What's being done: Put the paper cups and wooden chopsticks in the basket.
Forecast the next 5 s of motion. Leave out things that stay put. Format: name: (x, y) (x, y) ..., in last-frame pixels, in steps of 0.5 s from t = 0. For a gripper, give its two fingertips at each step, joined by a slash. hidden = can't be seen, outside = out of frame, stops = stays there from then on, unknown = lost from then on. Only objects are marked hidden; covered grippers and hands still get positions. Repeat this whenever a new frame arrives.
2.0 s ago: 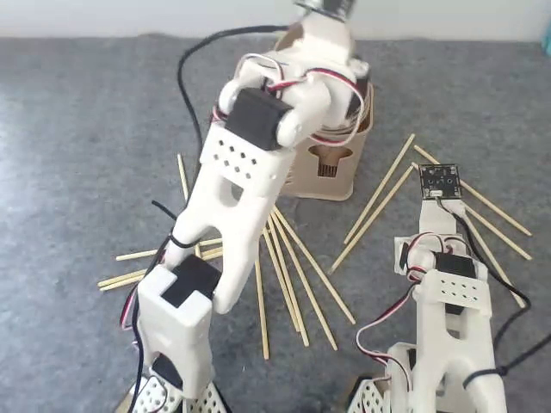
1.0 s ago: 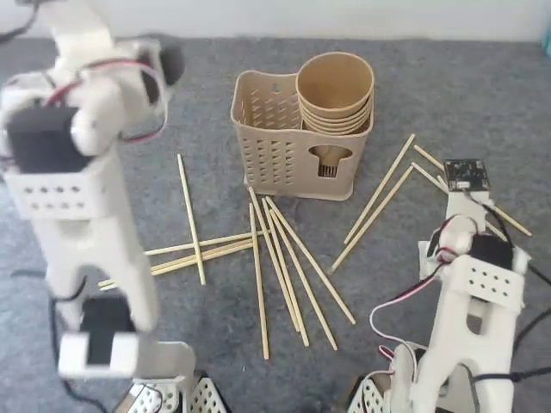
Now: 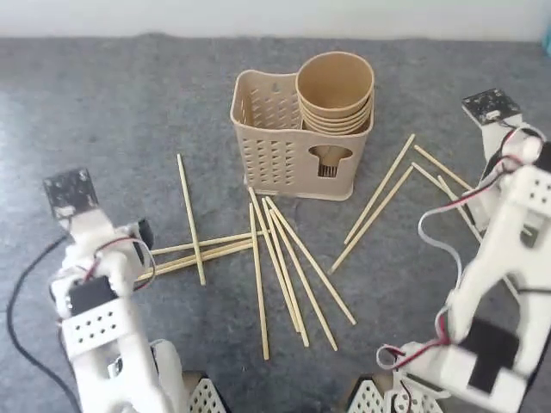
wooden chopstick: (480, 241) (480, 241) (480, 239) (486, 227) (528, 205) hidden (493, 168) (387, 79) hidden hidden hidden
wooden chopstick: (473, 190) (473, 190) (471, 192) (459, 196) (459, 196) (459, 196) (459, 196) hidden (459, 196) stops
left gripper: (119, 231)/(145, 219) (121, 226)/(144, 216) (127, 223)/(152, 213) stops
right gripper: (465, 205)/(485, 194) (455, 216)/(473, 199) (453, 213)/(467, 200) (461, 194)/(467, 189) (518, 169)/(525, 167) outside (493, 131)/(501, 131) (381, 29)/(392, 28) (293, 0)/(303, 0) (257, 0)/(266, 0) (238, 0)/(251, 0)

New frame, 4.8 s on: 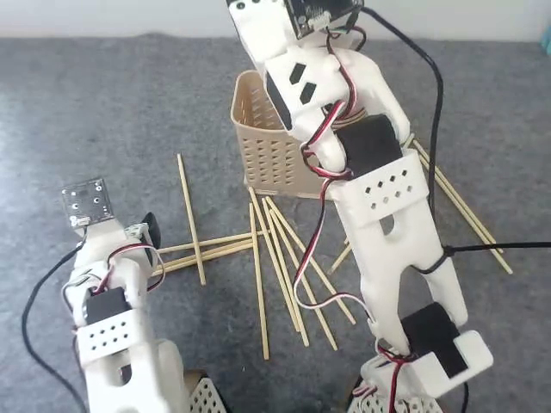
wooden chopstick: (191, 219) (191, 219) (191, 219) (191, 219) (191, 219) (191, 219) (191, 219) (188, 214) (169, 185) (156, 130) (169, 65)
left gripper: (127, 222)/(151, 213) (127, 222)/(151, 213) (127, 222)/(151, 213) (143, 228)/(167, 224) (162, 230)/(186, 230) (170, 221)/(192, 220) (175, 208)/(195, 206) (175, 193)/(191, 191) (162, 159)/(172, 158) (147, 100)/(155, 98) (155, 34)/(164, 31)
right gripper: (244, 0)/(253, 0) (229, 0)/(248, 0) (253, 0)/(277, 0) (374, 98)/(399, 95) (444, 212)/(467, 211) (446, 247)/(467, 248) (435, 264)/(456, 265) (428, 274)/(449, 275) stops

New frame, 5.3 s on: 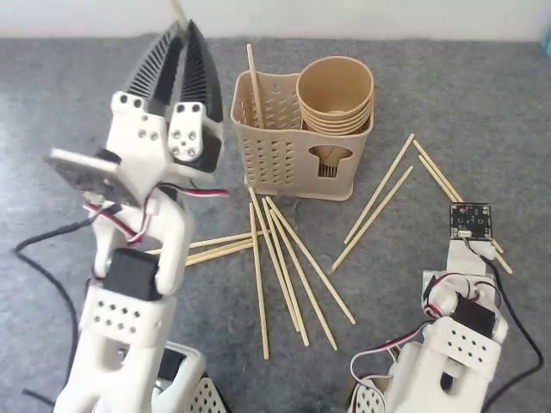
wooden chopstick: (196, 53) (253, 60) (284, 122) (293, 139) stops
wooden chopstick: (459, 196) (459, 196) (459, 196) (459, 196) (459, 196) (459, 196) (460, 193) (461, 191) (462, 190) (464, 189) (474, 206)
wooden chopstick: (465, 214) (465, 214) (465, 214) (465, 214) (465, 214) (465, 214) (465, 214) (460, 209) (461, 201) (463, 197) (471, 215)
left gripper: (180, 23)/(190, 20) (240, 16)/(253, 16) (244, 27)/(289, 30) (160, 68)/(208, 60) (132, 160)/(174, 147) (139, 202)/(175, 189) stops
right gripper: (428, 274)/(449, 276) (428, 274)/(449, 276) (428, 274)/(449, 276) (435, 268)/(455, 269) (452, 251)/(472, 251) (464, 237)/(484, 233) (466, 225)/(485, 218) (450, 202)/(467, 192) (443, 184)/(454, 176) (447, 174)/(454, 169) (457, 183)/(464, 179)

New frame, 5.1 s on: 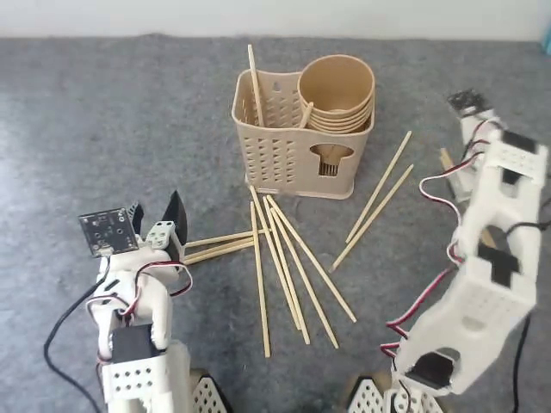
wooden chopstick: (476, 211) (494, 174) (434, 117) (341, 60) hidden hidden (271, 96) (265, 101) stops
wooden chopstick: (474, 219) (490, 184) (431, 126) (337, 66) hidden hidden hidden (257, 101) stops
right gripper: (460, 186)/(467, 182) (484, 143)/(492, 141) (425, 82)/(437, 80) (326, 21)/(339, 20) (269, 0)/(281, 0) (255, 0)/(268, 0) (256, 0)/(278, 0) (270, 0)/(287, 0) (334, 80)/(350, 80) (396, 170)/(412, 173) (391, 175)/(408, 181)

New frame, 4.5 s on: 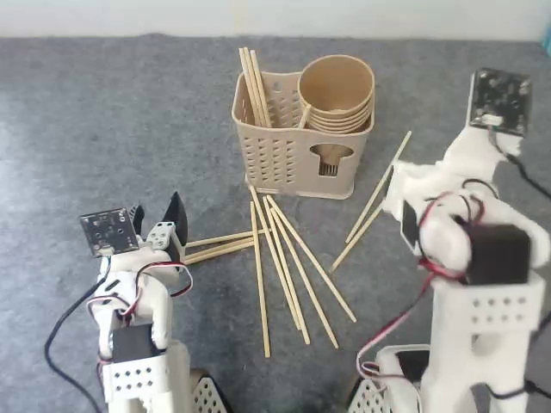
wooden chopstick: (379, 187) (379, 187) (379, 187) (379, 187) (379, 186) (392, 177) (430, 150) (448, 132) (412, 147) (351, 84) (306, 56)
left gripper: (140, 204)/(176, 191) (140, 204)/(176, 191) (140, 204)/(176, 191) (140, 204)/(176, 191) (140, 204)/(176, 191) (140, 204)/(176, 191) (140, 204)/(176, 191) (143, 207)/(179, 195) (154, 219)/(190, 211) (155, 220)/(192, 212) (157, 222)/(194, 216)
right gripper: (396, 170)/(412, 173) (391, 175)/(408, 181) (387, 173)/(405, 182) (384, 157)/(402, 167) (391, 156)/(402, 162) (411, 145)/(417, 149) (454, 113)/(460, 118) (478, 88)/(484, 93) (433, 86)/(441, 89) (350, 19)/(360, 20) (277, 0)/(286, 0)

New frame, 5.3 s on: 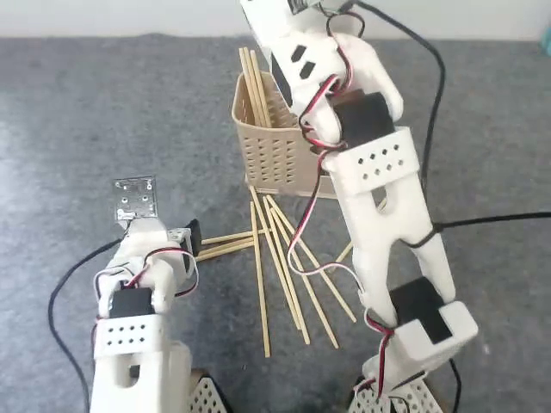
wooden chopstick: hidden hidden hidden (269, 92) (268, 98) (267, 103) stops
wooden chopstick: (192, 244) (192, 244) (192, 244) (192, 244) (192, 244) (192, 244) (192, 245) (192, 245) (193, 248) (195, 255) (195, 258)
wooden chopstick: (176, 261) (176, 261) (176, 261) (176, 261) (176, 261) (176, 261) (176, 258) (176, 256) (178, 261) (181, 274) (177, 280)
wooden chopstick: (178, 265) (178, 265) (178, 265) (178, 265) (178, 265) (178, 265) (179, 269) (180, 272) (182, 280) (189, 294) (199, 312)
left gripper: (159, 225)/(196, 219) (159, 224)/(196, 219) (159, 224)/(196, 219) (159, 224)/(196, 220) (160, 225)/(196, 221) (160, 225)/(195, 223) (174, 229)/(203, 236) (188, 233)/(210, 250) (198, 237)/(214, 257) (201, 240)/(212, 255) (201, 249)/(207, 257)
right gripper: (253, 0)/(263, 0) (243, 0)/(255, 0) (242, 0)/(265, 0) (272, 16)/(295, 16) (350, 96)/(372, 95) (428, 176)/(449, 175) (423, 208)/(444, 209) (418, 241)/(439, 244) (415, 260)/(437, 265) stops

